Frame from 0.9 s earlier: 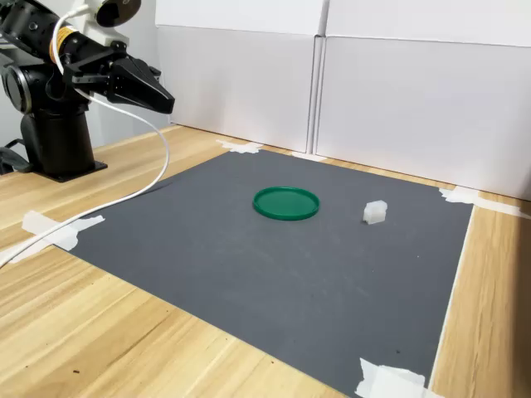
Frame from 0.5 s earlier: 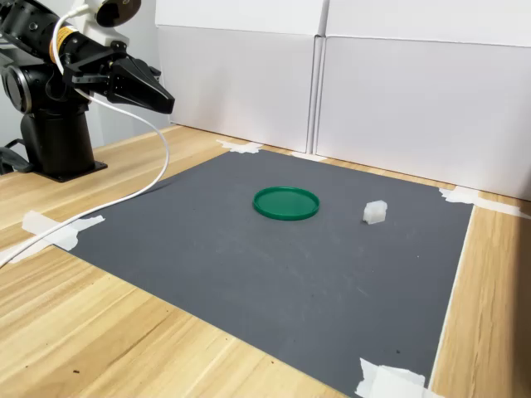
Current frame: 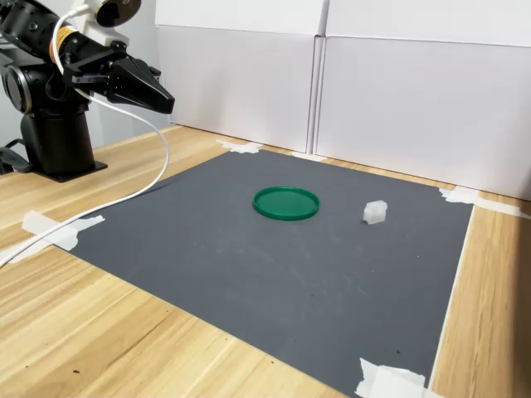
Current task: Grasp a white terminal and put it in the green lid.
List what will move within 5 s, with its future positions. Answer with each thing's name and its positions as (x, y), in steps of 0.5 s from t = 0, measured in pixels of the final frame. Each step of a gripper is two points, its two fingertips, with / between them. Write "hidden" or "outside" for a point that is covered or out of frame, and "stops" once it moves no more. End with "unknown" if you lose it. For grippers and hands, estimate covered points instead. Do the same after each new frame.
black robot gripper: (170, 108)/(173, 106) (174, 111)/(177, 109) (196, 67)/(198, 66) (247, 61)/(250, 60) (294, 88)/(294, 87) (331, 111)/(328, 109) (354, 132)/(336, 125) (379, 161)/(347, 146) (390, 196)/(356, 179) (393, 208)/(358, 191) (397, 212)/(362, 194)

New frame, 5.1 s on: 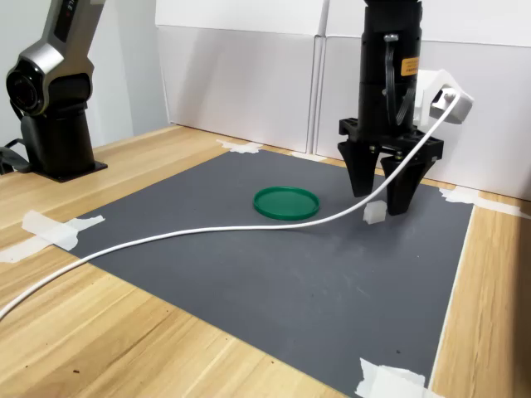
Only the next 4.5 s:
white terminal block: (375, 212) (375, 212) (374, 211) (382, 161) (328, 136) (286, 161) (282, 182) (282, 190) stops
black robot gripper: (397, 213)/(363, 195) (391, 225)/(359, 206) (380, 221)/(368, 213) (389, 168)/(377, 164) (335, 142)/(325, 137) (291, 167)/(284, 162) (288, 185)/(279, 180) (298, 167)/(296, 164) (309, 138)/(323, 137) outside

